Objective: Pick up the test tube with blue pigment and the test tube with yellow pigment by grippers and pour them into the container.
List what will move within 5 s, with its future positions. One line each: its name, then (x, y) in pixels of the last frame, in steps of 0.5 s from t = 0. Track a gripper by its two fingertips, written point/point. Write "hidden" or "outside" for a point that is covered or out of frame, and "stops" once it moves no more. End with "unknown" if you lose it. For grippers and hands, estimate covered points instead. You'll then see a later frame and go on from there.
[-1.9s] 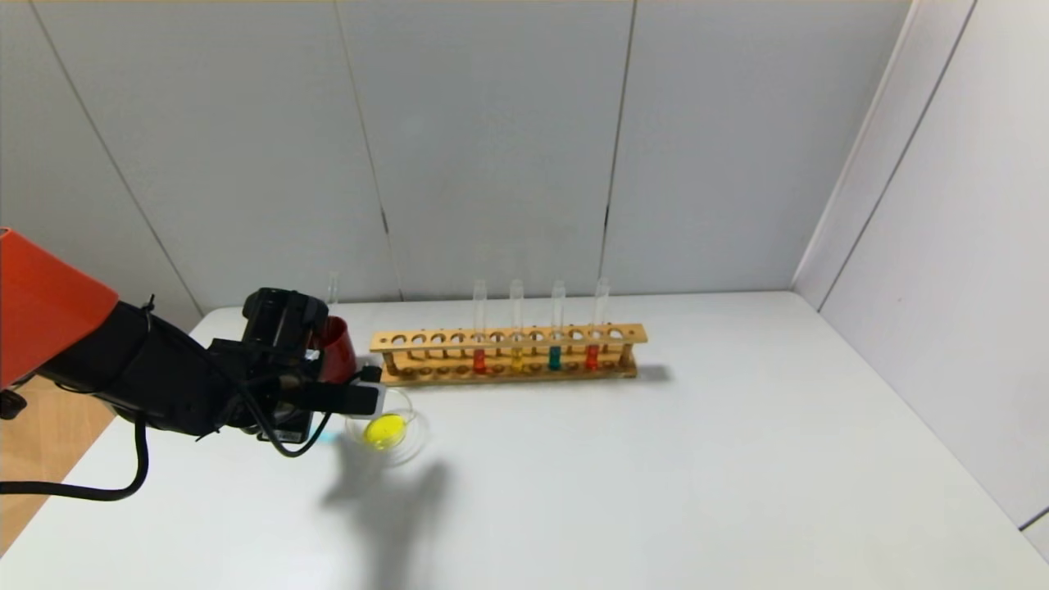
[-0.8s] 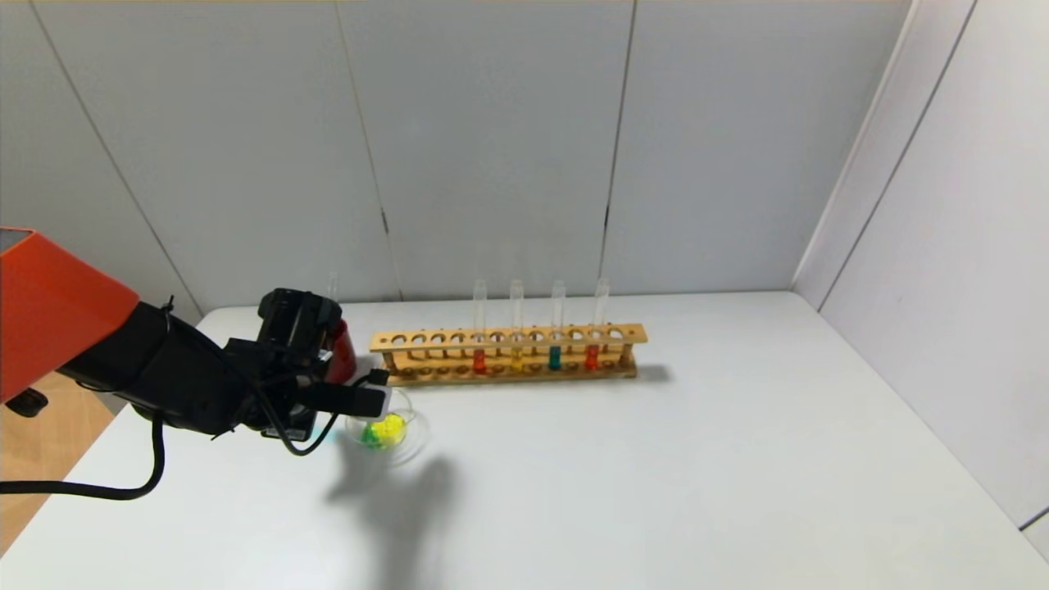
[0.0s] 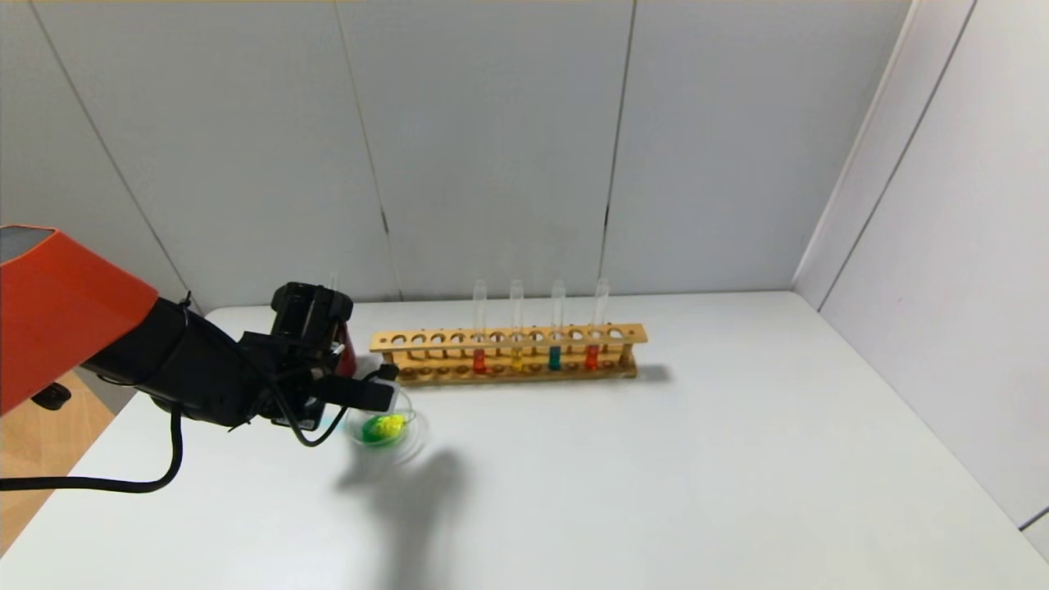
test tube with blue pigment: (308, 410) (310, 404) (311, 401) (311, 396) (310, 383) (309, 379) (309, 375) (307, 367) (307, 363) (307, 360) (304, 352)
robot's left gripper: (328, 376)/(325, 387) (325, 382)/(321, 393) (328, 385)/(323, 397) (324, 378)/(319, 389) (332, 372)/(326, 383) (326, 371)/(320, 382) (327, 367)/(320, 378) (324, 365)/(316, 375) (328, 361)/(320, 371) stops

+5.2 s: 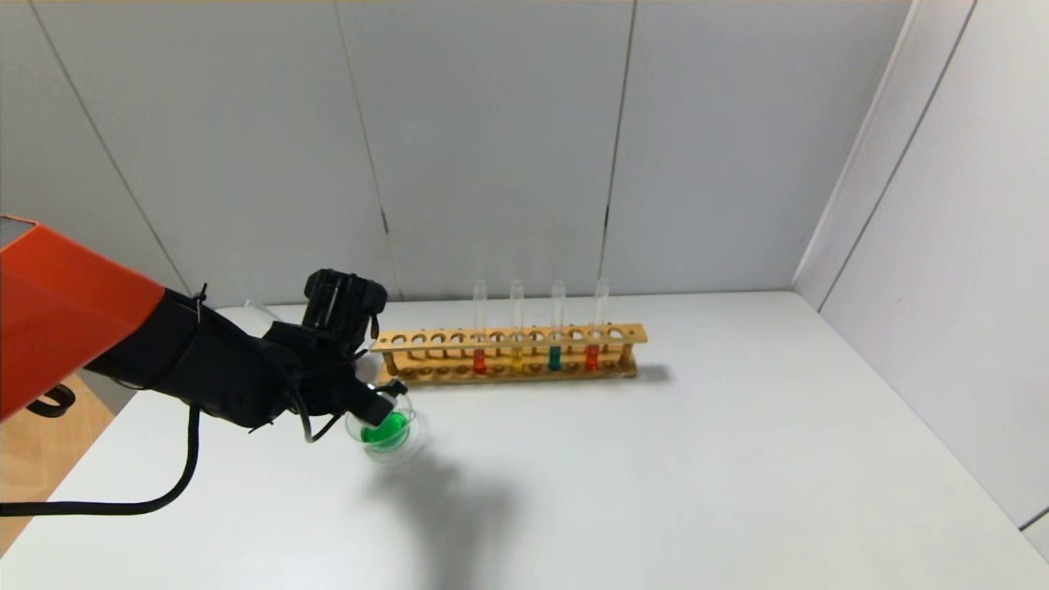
test tube with blue pigment: (303, 349) (300, 341) (305, 340) hidden hidden hidden hidden (317, 289) (320, 306) (324, 318) (325, 323)
robot's left gripper: (321, 351)/(313, 361) (316, 345)/(306, 355) (324, 345)/(315, 355) (332, 344)/(330, 357) (316, 309)/(327, 318) (283, 265)/(297, 267) (309, 260)/(321, 260) (317, 270)/(328, 270) (317, 287)/(328, 287) (308, 294)/(341, 295) (294, 283)/(360, 285)

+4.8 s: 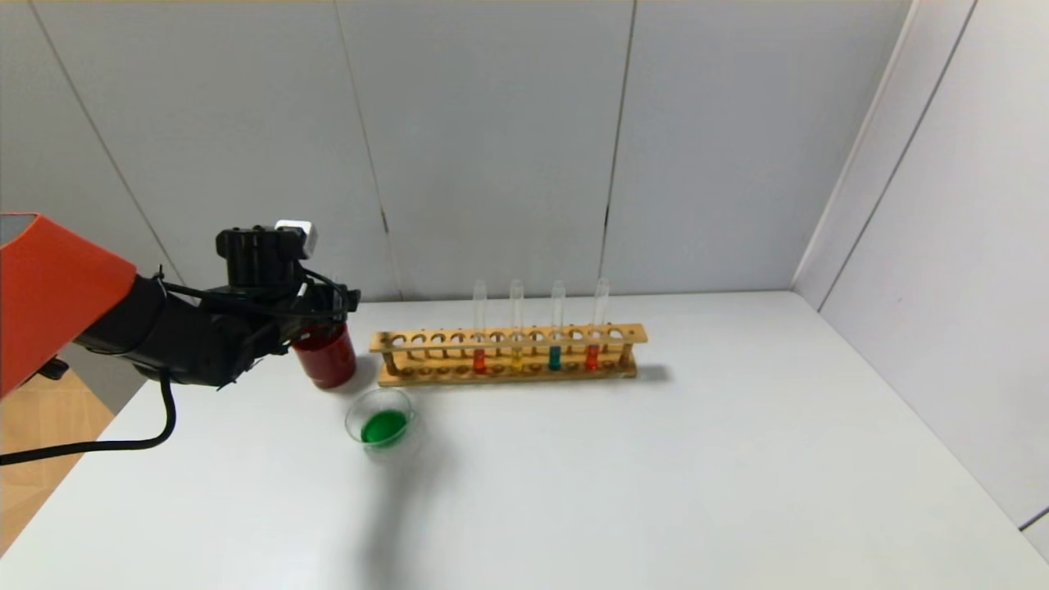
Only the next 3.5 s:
robot's left gripper: (298, 293)/(356, 295) (293, 254)/(363, 258) (281, 259)/(354, 268) (130, 258)/(232, 271) outside outside outside outside

